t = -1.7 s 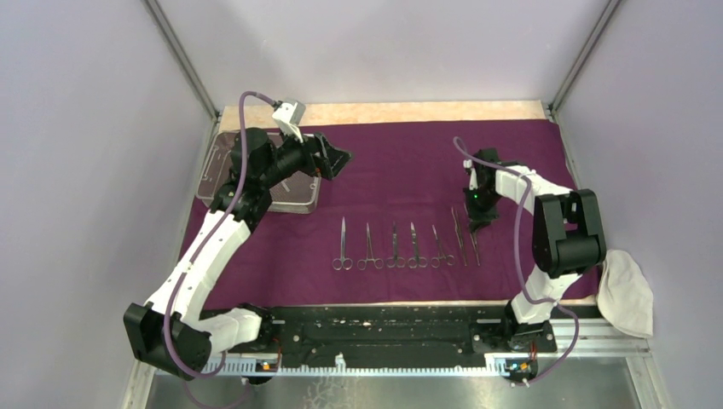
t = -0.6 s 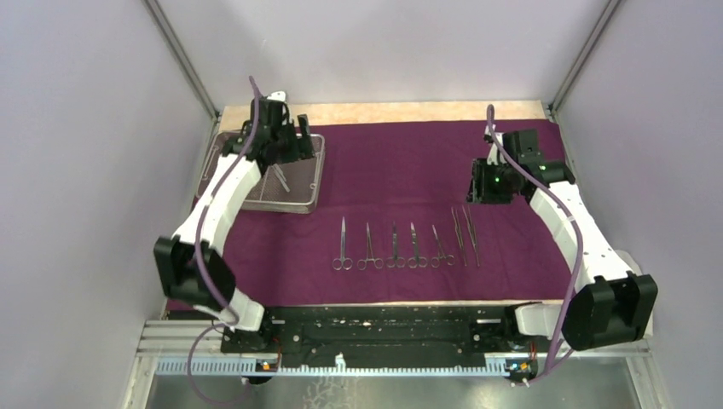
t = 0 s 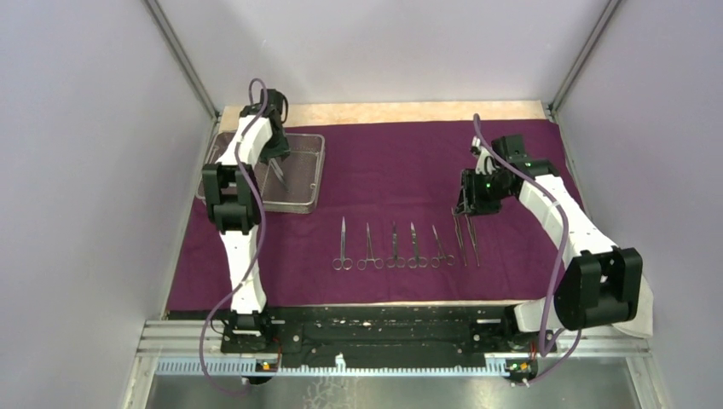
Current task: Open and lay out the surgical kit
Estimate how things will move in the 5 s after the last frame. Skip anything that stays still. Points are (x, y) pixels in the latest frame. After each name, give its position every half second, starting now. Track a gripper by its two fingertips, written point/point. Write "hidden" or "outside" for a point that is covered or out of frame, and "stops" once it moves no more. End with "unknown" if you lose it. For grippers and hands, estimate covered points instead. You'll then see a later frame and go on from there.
small steel tweezers: (280, 179) (280, 179) (280, 179) (280, 179) (279, 179) hidden hidden hidden (280, 195) (319, 157) (393, 158)
robot's left gripper: (268, 164)/(281, 161) (269, 188)/(286, 183) (260, 198)/(274, 188) (260, 204)/(272, 191) (266, 207)/(278, 193) (273, 173)/(286, 159) (267, 202)/(276, 192) (276, 206)/(281, 199) (276, 192)/(276, 192) (322, 149)/(322, 149) (392, 152)/(392, 152)
robot's right gripper: (456, 213)/(467, 214) (454, 215)/(466, 215) (451, 216)/(463, 216) (452, 216)/(463, 216) (452, 216)/(464, 216) (449, 215)/(460, 216) (449, 217)/(459, 217) (450, 217)/(460, 218) (451, 217)/(462, 218) (433, 179)/(443, 180) (412, 151)/(408, 151)

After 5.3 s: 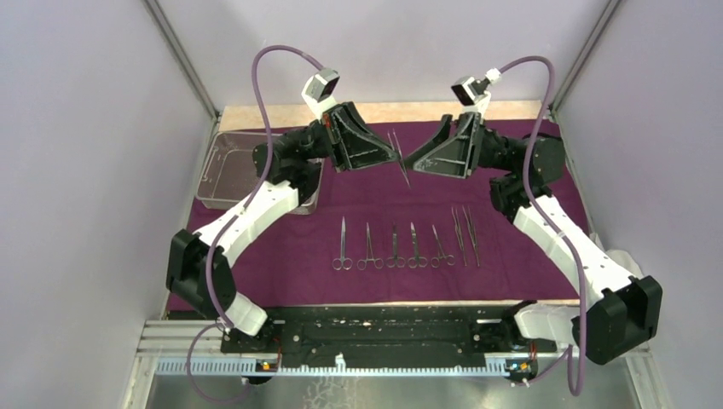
small steel tweezers: (400, 158) (407, 160) (429, 154) (471, 185) (488, 217) (487, 227) (486, 233) (485, 238) stops
robot's left gripper: (398, 154)/(398, 154) (406, 156)/(406, 156) (416, 145)/(395, 164) (340, 130)/(356, 138) (336, 148)/(357, 150) (327, 140)/(350, 145) (320, 137)/(345, 142) (318, 136)/(343, 140) (319, 136)/(343, 140) (312, 137)/(338, 138) (273, 156)/(296, 146)
robot's right gripper: (412, 163)/(402, 161) (408, 167)/(402, 167) (406, 165)/(406, 165) (473, 182)/(473, 182) (488, 213)/(488, 213) (485, 235)/(485, 235) (487, 242)/(488, 242) (483, 246)/(488, 245) (484, 243)/(487, 243) (485, 237)/(492, 237) (473, 203)/(483, 203)

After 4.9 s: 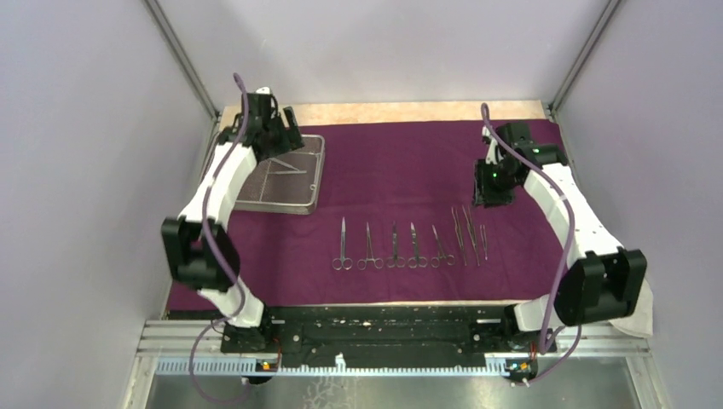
flat steel scalpel handle: (286, 165) (286, 165) (286, 165) (286, 174) (286, 183) (286, 184) (286, 186) (280, 184) stops
robot's left gripper: (277, 152)/(301, 143) (273, 168)/(289, 160) (274, 175)/(289, 167) (284, 184)/(290, 179) (282, 188)/(286, 186) (282, 187)/(287, 183) (282, 186)/(282, 186) (273, 180)/(273, 180) (274, 173)/(274, 173) (257, 163)/(273, 154) (265, 185)/(277, 178)
robot's right gripper: (474, 205)/(484, 206) (470, 207)/(480, 207) (467, 214)/(476, 214) (467, 214)/(475, 214) (467, 214)/(475, 215) (468, 213)/(475, 213) (469, 214)/(476, 215) (468, 218)/(474, 218) stops

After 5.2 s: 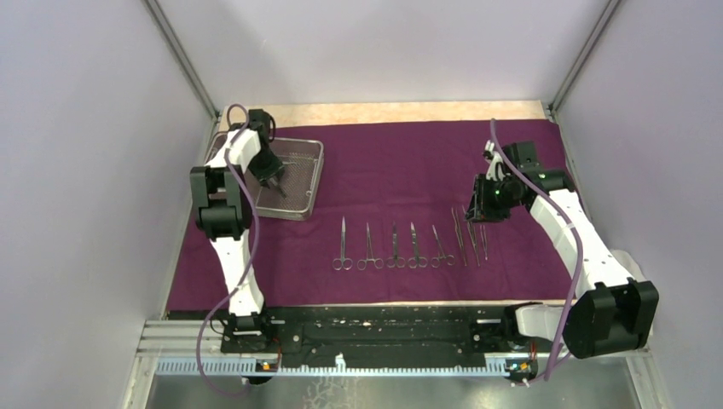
flat steel scalpel handle: (276, 184) (273, 185) (272, 184) (281, 160) (350, 182) (375, 216) (390, 235) stops
robot's left gripper: (269, 187)/(277, 182) (272, 187)/(272, 187) (271, 184)/(271, 184) (279, 161)/(279, 161) (345, 179)/(345, 179) (363, 200)/(370, 197) (386, 233)/(393, 234) (384, 244)/(389, 245) (384, 243)/(391, 244) (385, 243)/(386, 243) (386, 236)/(386, 236)
robot's right gripper: (465, 219)/(472, 220) (465, 219)/(471, 220) (465, 219)/(471, 220) (457, 212)/(464, 212) (421, 202)/(424, 193) (406, 191)/(413, 174) (444, 195)/(462, 188) (458, 203)/(477, 198) (458, 209)/(476, 204) stops

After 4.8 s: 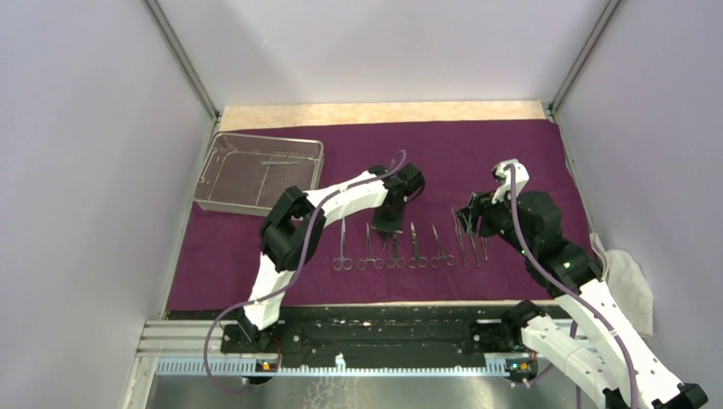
flat steel scalpel handle: (387, 235) (386, 235) (385, 235) (385, 235) (400, 222) (403, 237) (401, 246) (401, 247) (402, 246) (403, 243) hidden
robot's left gripper: (387, 239)/(387, 239) (385, 237)/(385, 237) (384, 239)/(384, 239) (384, 241)/(384, 241) (404, 223)/(404, 223) (401, 247)/(401, 247) (400, 252)/(400, 252) (399, 254)/(399, 254) (399, 255)/(399, 255) (372, 211)/(387, 210) (337, 176)/(355, 172)
robot's right gripper: (457, 209)/(476, 204) (455, 212)/(473, 206) (455, 212)/(473, 206) (455, 213)/(473, 206) (445, 222)/(452, 207) (428, 231)/(425, 215) (423, 229)/(419, 217) (417, 229)/(415, 224) (418, 229)/(418, 229) (433, 234)/(433, 234) (493, 230)/(493, 230)

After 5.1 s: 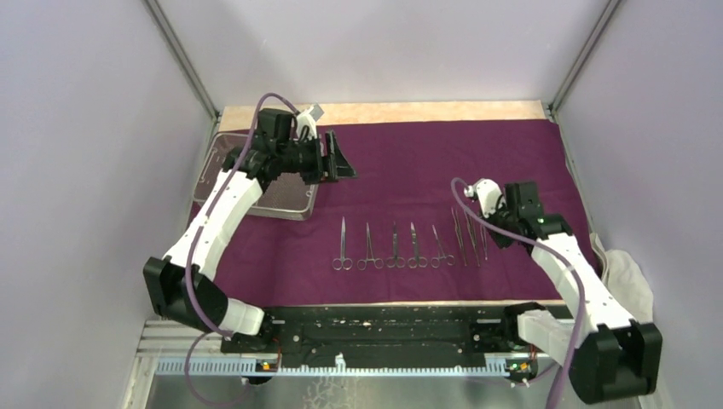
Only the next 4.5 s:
flat steel scalpel handle: hidden (498, 198) (500, 216) (501, 231) (501, 236) (501, 241) (500, 242) (503, 243) stops
robot's left gripper: (339, 178)/(356, 174) (335, 184)/(352, 182) (326, 186)/(344, 184) (324, 186)/(342, 184) (321, 188)/(340, 186) stops
robot's right gripper: (495, 234)/(495, 234) (508, 212)/(508, 212) (503, 221)/(503, 221) (504, 240)/(504, 240) (501, 250)/(502, 250) (499, 234)/(508, 235) (500, 231)/(506, 232) (504, 232)/(506, 232) stops

